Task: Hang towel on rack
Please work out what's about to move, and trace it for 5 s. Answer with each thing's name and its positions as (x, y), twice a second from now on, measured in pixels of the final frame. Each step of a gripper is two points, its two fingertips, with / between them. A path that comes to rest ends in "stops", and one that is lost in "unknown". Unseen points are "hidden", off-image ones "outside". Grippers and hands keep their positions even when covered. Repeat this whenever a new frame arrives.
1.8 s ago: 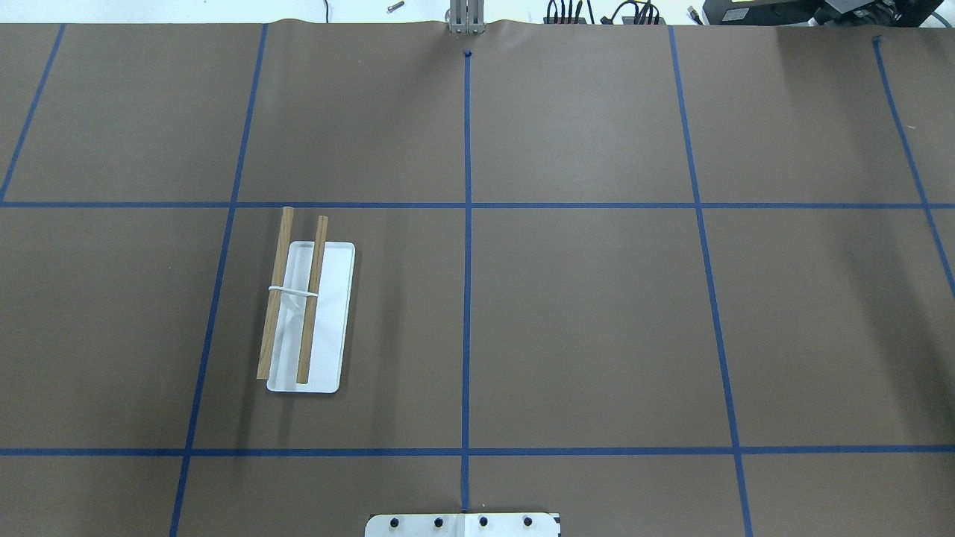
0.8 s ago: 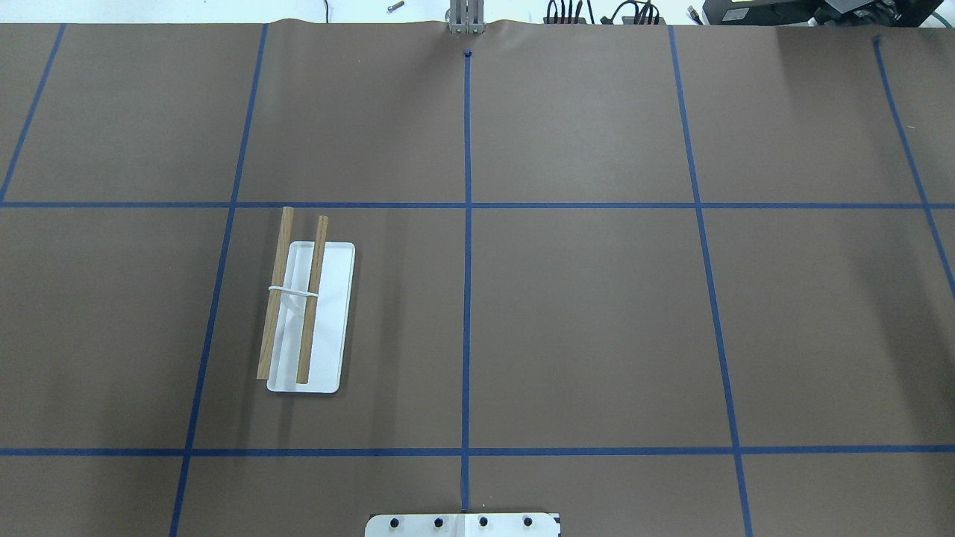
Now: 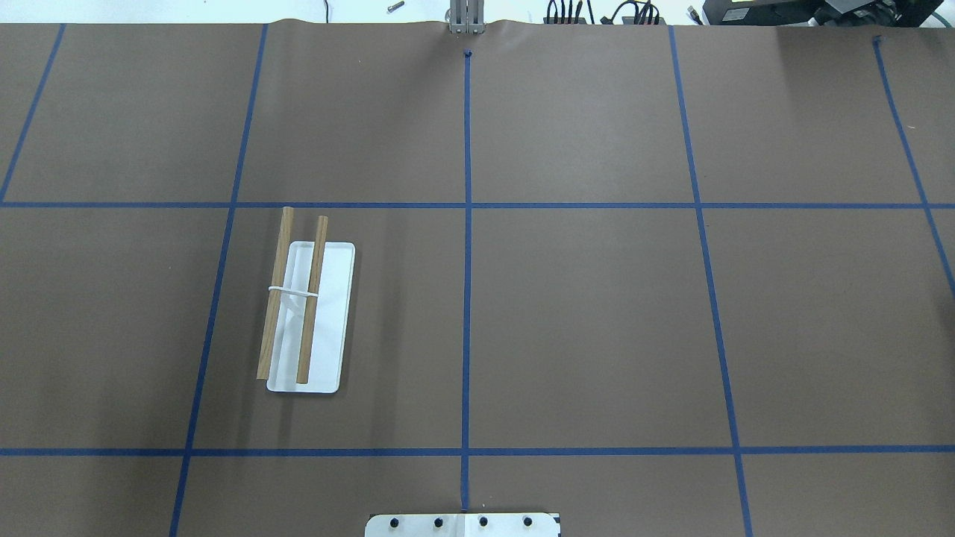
grey towel: hidden hidden hidden hidden hidden (757, 145) (624, 125) (543, 129) (499, 134) (455, 139) (426, 141)
robot's left gripper: outside outside outside outside outside (15, 138)/(70, 112) (153, 125)/(206, 85) (227, 134)/(275, 86) (296, 150)/(332, 91) (355, 155)/(382, 91) (377, 151)/(398, 84)
robot's right gripper: outside outside outside outside (932, 206)/(934, 207) (768, 121)/(770, 122) (631, 94)/(633, 95) (532, 106)/(534, 107) (477, 109)/(479, 110) (441, 110)/(444, 112) (423, 115)/(425, 116)

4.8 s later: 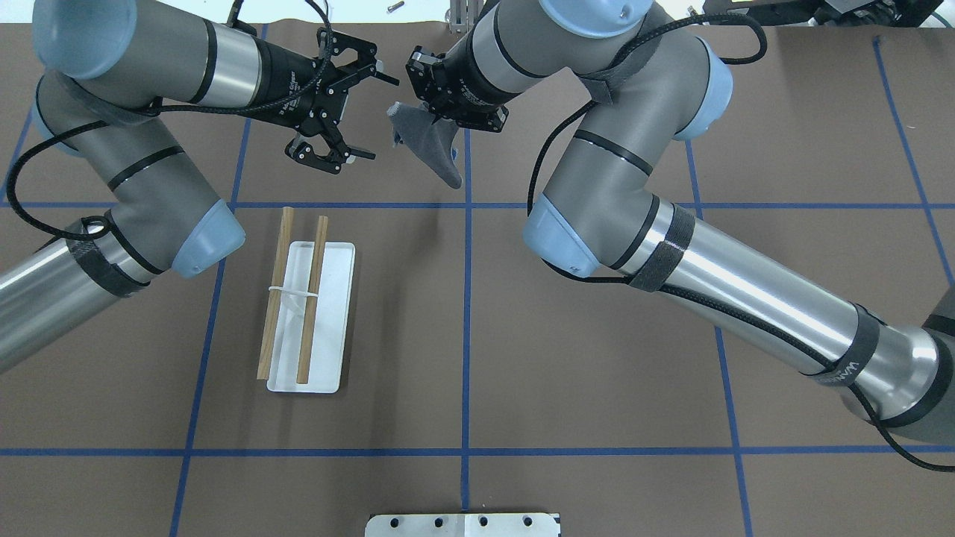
grey towel: (427, 142) (424, 139) (421, 136) (422, 137) (424, 139) (417, 163) (418, 168) (410, 224) (389, 270) (326, 284) (303, 270)
robot's left gripper: (373, 151)/(395, 85) (379, 151)/(399, 83) (385, 146)/(401, 89) (394, 128)/(399, 109) (395, 119)/(395, 118) (397, 117)/(397, 116) (399, 120)/(400, 119) (397, 185)/(398, 184) (349, 229)/(349, 227) (284, 244)/(285, 243) (254, 217)/(254, 216)
robot's right gripper: (428, 115)/(430, 117) (417, 109)/(419, 110) (415, 105)/(417, 106) (416, 105)/(418, 106) (416, 105)/(418, 107) (408, 96)/(432, 115) (445, 104)/(497, 142) (532, 127)/(582, 158) (568, 127)/(617, 157) (591, 131)/(639, 161) (600, 131)/(647, 160)

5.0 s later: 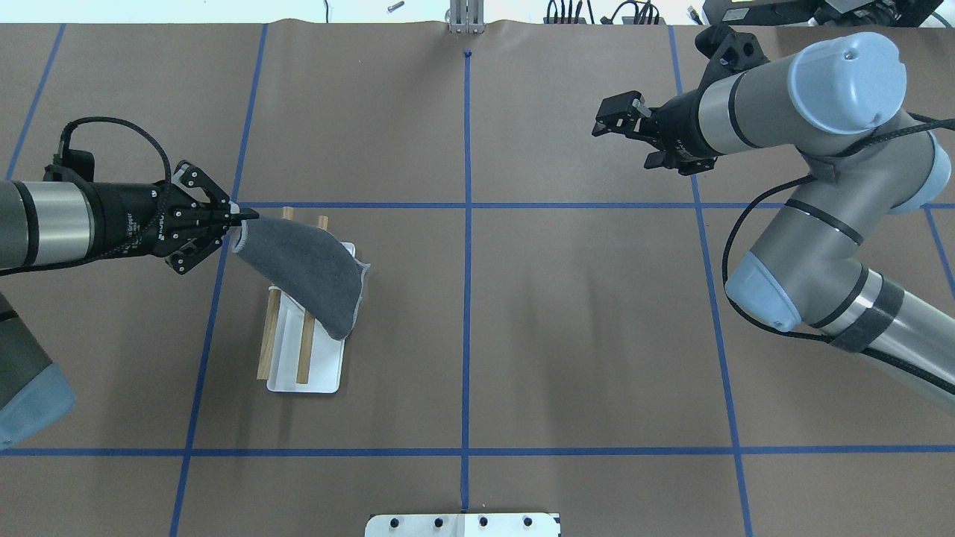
grey towel: (304, 270) (293, 268) (282, 265) (283, 265) (297, 267) (309, 268) stops
robot's left gripper: (256, 218)/(256, 216) (219, 236)/(219, 235) (203, 250)/(204, 249) (192, 259)/(198, 250) (107, 257)/(141, 224) outside/(13, 215) outside outside outside stops
robot's right gripper: (598, 131)/(646, 160) (658, 140)/(706, 164) (699, 142)/(748, 163) (723, 149)/(773, 166) (763, 163)/(816, 173) (861, 173)/(916, 173) outside outside outside outside outside

